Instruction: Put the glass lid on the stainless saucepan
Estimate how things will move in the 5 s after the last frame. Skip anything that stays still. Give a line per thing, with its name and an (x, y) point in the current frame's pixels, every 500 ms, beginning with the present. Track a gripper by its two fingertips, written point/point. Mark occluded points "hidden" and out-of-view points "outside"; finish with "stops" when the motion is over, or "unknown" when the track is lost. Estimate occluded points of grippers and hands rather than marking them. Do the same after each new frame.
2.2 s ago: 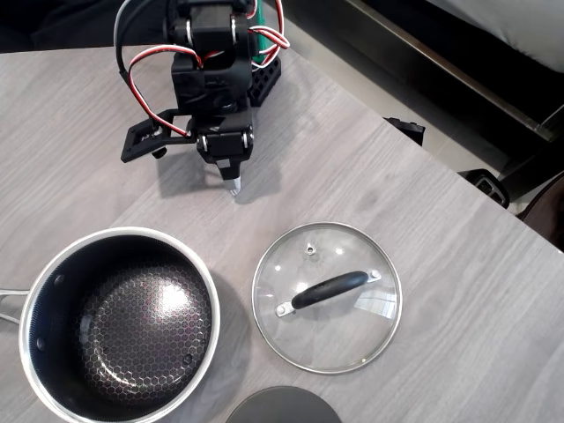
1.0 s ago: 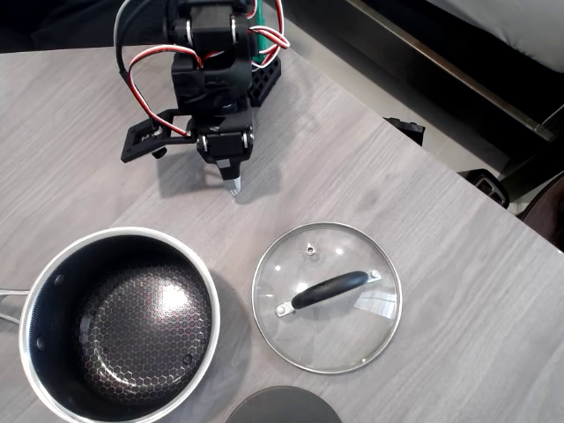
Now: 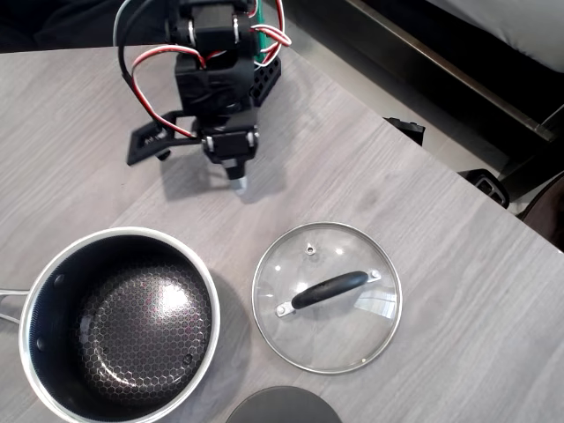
glass lid with black handle: (327, 298) (327, 298) (327, 298) (327, 298) (327, 297) (322, 299) (298, 312) (274, 325) (170, 315) (104, 304) (118, 308)
gripper: (241, 187)/(241, 187) (261, 207)/(261, 207) (344, 281)/(344, 281) (329, 281)/(336, 296) (325, 273)/(336, 298) (324, 274)/(327, 279) (345, 278)/(348, 281) (316, 277)/(318, 282) (134, 291)/(133, 296) (81, 289)/(79, 293) (92, 308)/(91, 312)

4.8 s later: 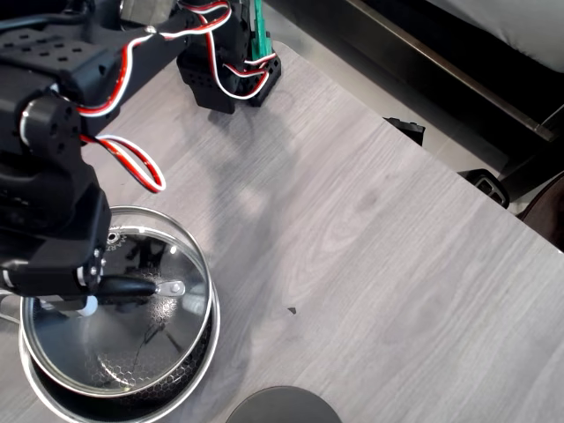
glass lid with black handle: (116, 301) (121, 317) (123, 319) (121, 322) stops
gripper: (94, 297)/(92, 302) (99, 320)/(97, 325) (97, 326)/(95, 331) (95, 328)/(93, 333) (93, 331)/(91, 336) (84, 328)/(73, 360) (101, 273)/(91, 304) (209, 190)/(209, 194) (233, 180)/(233, 180) (237, 184)/(237, 184) (233, 187)/(233, 187)

